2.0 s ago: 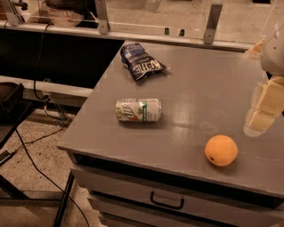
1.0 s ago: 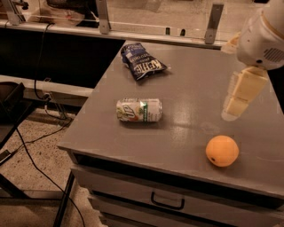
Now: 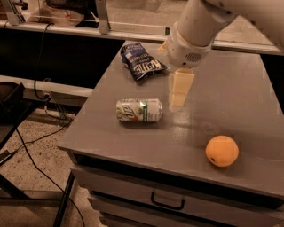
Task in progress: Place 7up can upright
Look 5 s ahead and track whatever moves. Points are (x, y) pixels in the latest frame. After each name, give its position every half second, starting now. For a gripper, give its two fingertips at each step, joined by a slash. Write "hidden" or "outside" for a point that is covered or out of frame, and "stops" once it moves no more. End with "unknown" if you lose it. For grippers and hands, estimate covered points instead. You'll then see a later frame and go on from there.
white and green 7up can: (138, 110) (138, 110) (138, 110) (138, 110) (138, 110) (138, 110) (138, 110) (140, 108) (142, 106) (146, 101) (154, 87)
robot gripper: (175, 109)/(159, 49) (163, 112)/(152, 52) (152, 116)/(145, 56) (143, 120)/(139, 60) (133, 125)/(132, 64) (125, 132)/(126, 71) (121, 138)/(122, 78) (124, 130)/(126, 86) (127, 123)/(130, 93) (132, 112)/(134, 94) (138, 97)/(140, 79)

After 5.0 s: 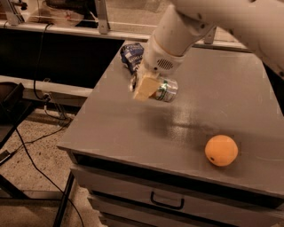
white and green 7up can: (154, 87) (163, 82) (165, 82) (165, 83) (163, 82) (165, 79) (165, 80) (164, 82) (162, 83) (163, 88) (165, 90)
robot gripper: (138, 97)/(140, 79) (146, 90)/(149, 71) (151, 87)/(152, 68) (153, 87)/(154, 67) (156, 84)/(153, 63) (160, 81)/(157, 61) (160, 81)/(158, 61) (158, 82)/(156, 63) (155, 84)/(154, 64) (157, 90)/(155, 67) (160, 98)/(154, 66)

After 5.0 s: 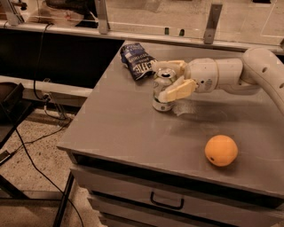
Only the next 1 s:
robot gripper: (160, 98)/(154, 66) (173, 102)/(166, 59) (190, 101)/(183, 53)

